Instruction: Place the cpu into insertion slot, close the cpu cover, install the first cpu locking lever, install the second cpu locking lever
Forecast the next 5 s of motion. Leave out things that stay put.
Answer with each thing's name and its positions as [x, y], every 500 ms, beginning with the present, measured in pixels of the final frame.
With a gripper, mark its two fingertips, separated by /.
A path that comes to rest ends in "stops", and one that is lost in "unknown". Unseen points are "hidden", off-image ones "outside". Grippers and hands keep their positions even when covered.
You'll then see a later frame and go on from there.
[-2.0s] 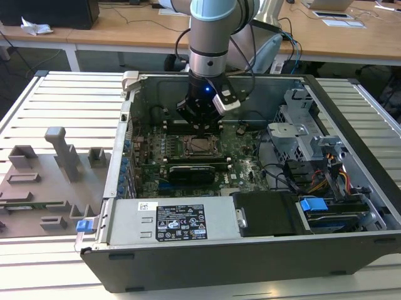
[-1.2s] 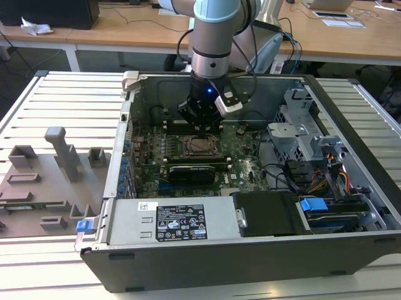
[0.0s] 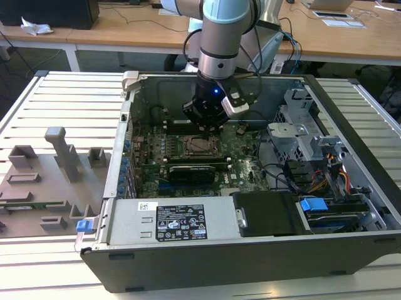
gripper: [205, 137]/[205, 137] [206, 137]/[205, 137] [204, 136]/[203, 136] [196, 136]/[196, 136] [192, 136]/[192, 136] [191, 134]/[191, 134] [191, 133]/[191, 133] [192, 133]/[192, 133] [194, 133]/[194, 133] [199, 135]/[198, 135] [204, 135]/[204, 135]

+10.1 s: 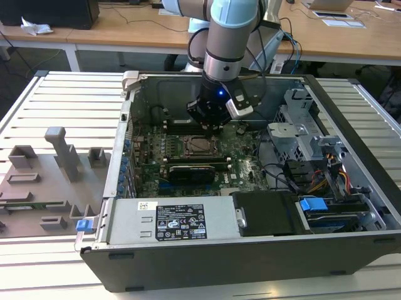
gripper: [208, 136]/[208, 136] [208, 133]/[207, 133] [208, 131]/[207, 131] [208, 135]/[208, 135] [208, 142]/[208, 142] [208, 140]/[208, 140] [209, 132]/[209, 132] [210, 127]/[210, 127] stops

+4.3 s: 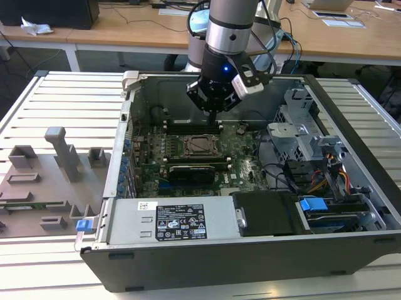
gripper: [210, 124]/[210, 124] [210, 124]/[210, 124] [210, 124]/[210, 124] [210, 125]/[210, 125] [210, 127]/[210, 127] [210, 128]/[210, 128] [210, 130]/[210, 130] [210, 130]/[210, 130] [209, 132]/[209, 132] [208, 135]/[208, 135] [207, 137]/[207, 137]

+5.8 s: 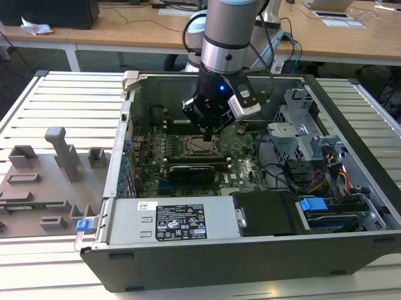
gripper: [207, 139]/[207, 139] [207, 142]/[207, 142] [207, 144]/[207, 144] [207, 145]/[207, 145] [206, 148]/[205, 148] [195, 149]/[195, 149] [189, 153]/[188, 153] [184, 156]/[184, 156] stops

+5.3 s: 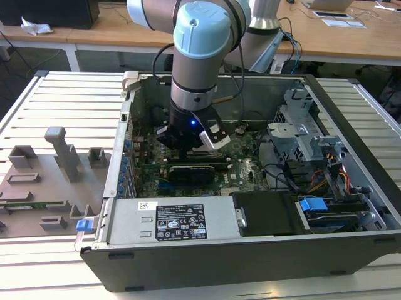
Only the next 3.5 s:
gripper: [183, 157]/[183, 157] [183, 158]/[183, 158] [183, 155]/[183, 155] [184, 150]/[184, 150] [189, 147]/[189, 147] [199, 145]/[199, 145] [203, 144]/[203, 144] [203, 138]/[203, 138]

